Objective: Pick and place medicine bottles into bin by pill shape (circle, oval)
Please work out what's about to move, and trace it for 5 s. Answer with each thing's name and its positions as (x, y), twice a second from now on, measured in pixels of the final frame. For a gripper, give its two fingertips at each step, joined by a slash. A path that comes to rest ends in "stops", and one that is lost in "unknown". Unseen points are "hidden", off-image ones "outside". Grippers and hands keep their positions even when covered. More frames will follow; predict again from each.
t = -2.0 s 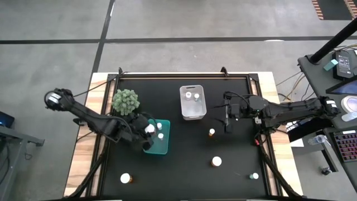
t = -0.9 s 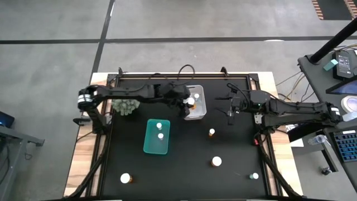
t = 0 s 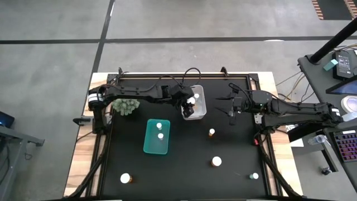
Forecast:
left gripper: (192, 106)/(192, 99) (190, 107)/(190, 99) (190, 108)/(190, 98) (189, 110)/(189, 98) (181, 122)/(182, 110) (169, 140)/(173, 128) (168, 140)/(170, 127) (167, 138)/(169, 125) stops
right gripper: (215, 98)/(215, 107) (215, 98)/(215, 107) (215, 98)/(214, 108) (215, 98)/(214, 108) (215, 98)/(214, 107) (214, 102)/(212, 109) (210, 113)/(209, 119) (210, 118)/(209, 126) (210, 123)/(211, 132) (210, 125)/(212, 133) (210, 128)/(212, 134)

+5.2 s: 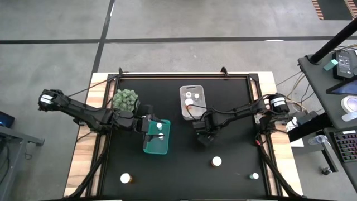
small amber bottle with white cap: hidden hidden (186, 131) (176, 129) (169, 127) hidden hidden hidden (165, 130) hidden (165, 130)
left gripper: (166, 136)/(167, 123) (165, 139)/(167, 128) (164, 145)/(166, 133) (157, 137)/(157, 125) (152, 130)/(150, 118) (149, 129)/(147, 116) (148, 128)/(146, 116) (149, 128)/(146, 115) (149, 128)/(146, 115) (151, 132)/(149, 119) (156, 134)/(156, 121)
right gripper: (210, 129)/(213, 135) (204, 129)/(206, 134) (189, 129)/(191, 133) (176, 127)/(177, 131) (168, 125)/(169, 130) (165, 126)/(166, 131) (165, 126)/(165, 131) (165, 125)/(165, 132) (165, 124)/(166, 133) (168, 127)/(170, 138) (183, 127)/(186, 138)

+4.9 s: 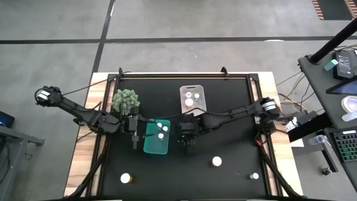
left gripper: (155, 135)/(155, 122) (162, 133)/(161, 120) (169, 132)/(168, 119) (178, 124)/(176, 112) (195, 116)/(189, 104) (182, 127)/(188, 117) (167, 180)/(175, 170) (133, 187)/(143, 180) (129, 185)/(139, 178) (126, 184)/(136, 177) (123, 182)/(133, 175)
right gripper: (181, 128)/(184, 139) (194, 124)/(197, 135) (208, 119)/(210, 131) (220, 110)/(221, 121) (235, 104)/(236, 117) (239, 103)/(238, 112) stops

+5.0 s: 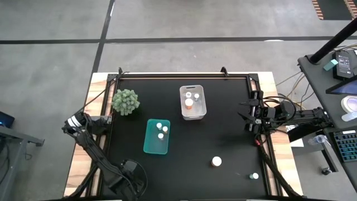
large amber bottle with white cap: hidden hidden hidden hidden (175, 157) (186, 124) (188, 117) (190, 110) stops
left gripper: (123, 182)/(133, 175) (123, 181)/(132, 175) (128, 180)/(135, 176) (150, 181)/(156, 175) (175, 162)/(178, 155) (187, 128)/(189, 121) (189, 121)/(190, 114) (191, 114)/(192, 107) (193, 109)/(193, 102) (192, 110)/(192, 103) (191, 111)/(191, 104)

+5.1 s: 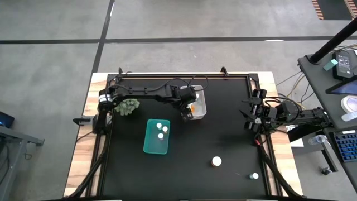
left gripper: (191, 112)/(191, 104) (190, 113)/(191, 104) (190, 114)/(191, 103) (186, 126)/(189, 115) (180, 146)/(185, 135) (175, 159)/(181, 147) (168, 144)/(171, 132) (168, 137)/(168, 124) stops
right gripper: (241, 100)/(239, 109) (241, 100)/(239, 109) (241, 100)/(239, 109) (239, 101)/(237, 110) (237, 102)/(235, 110) (232, 103)/(231, 111) (225, 115)/(227, 122) (220, 137)/(221, 143) (236, 156)/(240, 165) (248, 168)/(256, 177) (250, 171)/(258, 180)

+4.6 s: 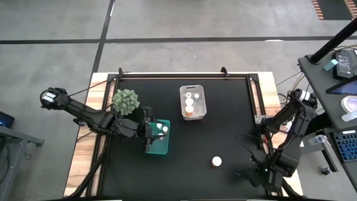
small green bottle with white cap: hidden hidden hidden hidden hidden hidden hidden hidden (205, 133) (185, 132) (173, 138)
left gripper: (166, 135)/(167, 123) (166, 135)/(167, 123) (166, 135)/(167, 123) (166, 135)/(167, 123) (166, 135)/(167, 123) (166, 135)/(167, 123) (166, 135)/(167, 123) (165, 135)/(166, 123) (157, 132)/(156, 120) (153, 131)/(151, 118) (153, 131)/(151, 118)
right gripper: (250, 170)/(259, 179) (250, 171)/(258, 180) (249, 171)/(257, 180) (250, 172)/(257, 180) (251, 173)/(256, 179) (250, 173)/(254, 177) (243, 167)/(247, 172) (234, 149)/(238, 153) (209, 134)/(212, 139) (184, 129)/(185, 134) (173, 135)/(174, 140)

